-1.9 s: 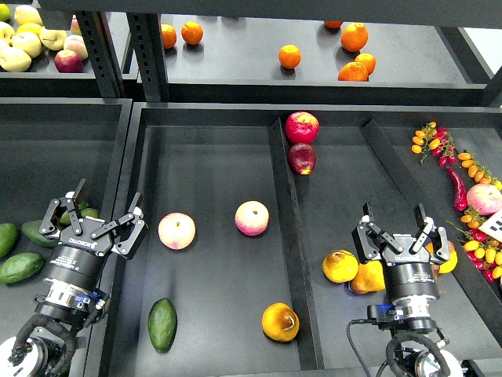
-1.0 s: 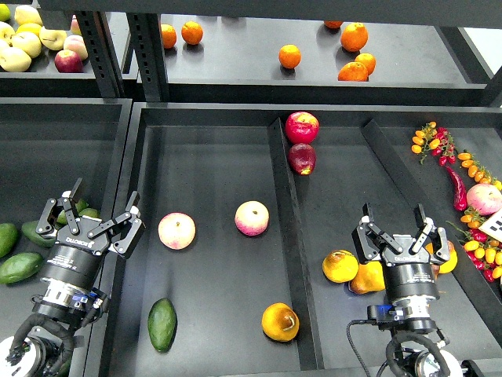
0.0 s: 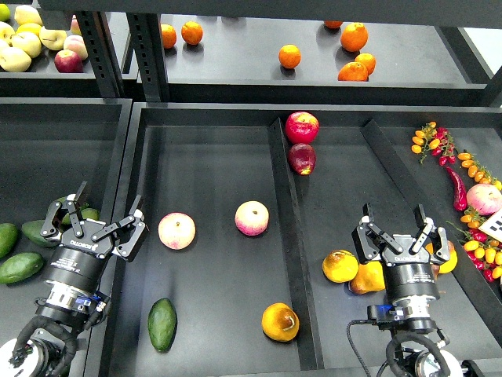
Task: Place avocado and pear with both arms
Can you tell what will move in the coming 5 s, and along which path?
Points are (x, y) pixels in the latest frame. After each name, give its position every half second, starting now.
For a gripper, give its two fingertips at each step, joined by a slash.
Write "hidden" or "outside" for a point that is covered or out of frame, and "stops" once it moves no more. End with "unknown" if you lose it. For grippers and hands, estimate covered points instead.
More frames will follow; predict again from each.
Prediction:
robot's left gripper: (107, 188)/(155, 204) (169, 196)/(200, 238) (191, 199)/(189, 249) (193, 246)/(165, 283) (184, 296)/(144, 315) (187, 320)/(144, 329) (185, 315)/(142, 318) (173, 306)/(130, 309) (177, 317)/(135, 320) (178, 330)/(140, 333) (168, 325)/(140, 328)
robot's right gripper: (414, 214)/(369, 212) (414, 215)/(368, 212) (411, 213)/(366, 211) (421, 182)/(377, 176) (419, 179)/(375, 173) (420, 173)/(376, 167) (420, 171)/(376, 166) (421, 171)/(377, 165) (421, 166)/(377, 161) (421, 167)/(377, 161) (421, 159)/(376, 154)

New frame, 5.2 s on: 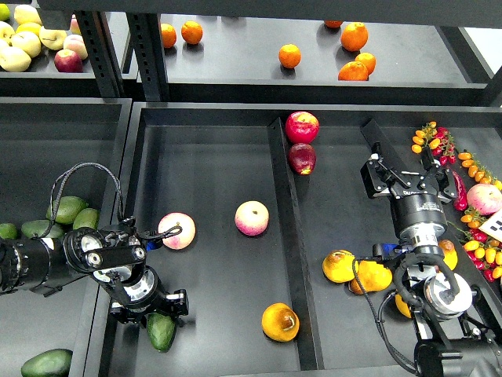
green avocado: (162, 324) (181, 301) (130, 278) (58, 264) (40, 287) (37, 298) (36, 301) (38, 296) stops
robot's left gripper: (165, 325)/(147, 327) (180, 304)/(168, 306) (140, 217)/(127, 222) (61, 262)/(48, 270) (42, 290)/(26, 299) (42, 299)/(22, 310) (44, 295)/(9, 312) (48, 285)/(5, 305) (65, 209)/(34, 241) (77, 97)/(79, 146) (113, 123)/(137, 167)
robot's right gripper: (420, 160)/(375, 154) (418, 159)/(373, 154) (418, 143)/(373, 138) (414, 100)/(367, 96) (415, 96)/(368, 93) (415, 95)/(368, 91) (415, 95)/(368, 92) (416, 97)/(369, 93) (413, 117)/(367, 113) (409, 121)/(363, 120) (404, 129)/(358, 131)

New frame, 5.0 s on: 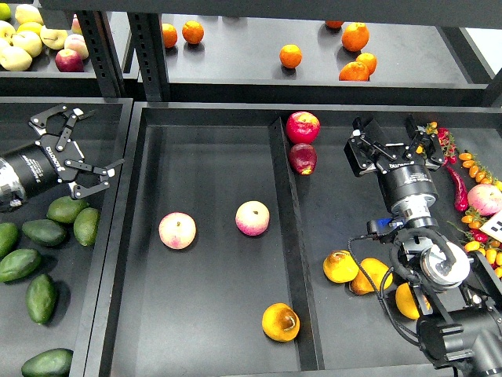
robot's left gripper: (109, 121)/(133, 166) (153, 175)/(187, 210) (140, 202)/(175, 234) (138, 200)/(174, 233) (137, 200)/(172, 233) (140, 202)/(175, 236) stops
robot's right gripper: (405, 128)/(358, 130) (401, 138)/(356, 154) (357, 177)/(334, 218) (339, 185)/(331, 232) (305, 225)/(300, 272) (299, 280)/(300, 328) (297, 293)/(299, 340) (296, 295)/(299, 338) (289, 299)/(290, 333) (287, 307)/(287, 329) (285, 311)/(285, 316)

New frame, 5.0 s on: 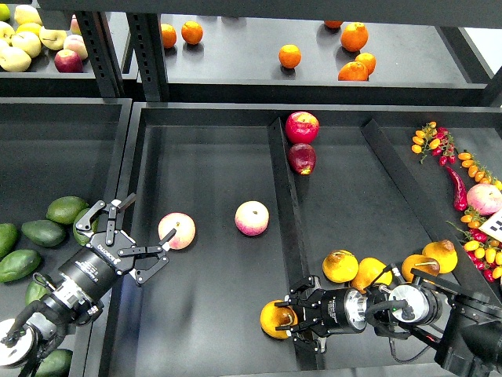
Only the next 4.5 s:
yellow-orange pear: (278, 320) (294, 292) (317, 258) (350, 276) (375, 323) (372, 325) (369, 328) stops
robot's left gripper: (143, 200)/(179, 235) (143, 200)/(178, 234) (143, 200)/(179, 234) (148, 202)/(182, 237) (148, 202)/(182, 236) (147, 201)/(182, 236) (148, 202)/(183, 237) (147, 202)/(182, 237) (139, 203)/(175, 236) (113, 189)/(153, 212)
robot's right gripper: (285, 311)/(285, 315) (272, 273)/(271, 277) (330, 238)/(329, 242) (383, 300)/(382, 305) (387, 316)/(385, 322) (384, 310)/(380, 332) (388, 294)/(381, 337) (377, 164)/(353, 203) (342, 114)/(306, 137) (339, 154)/(302, 172)

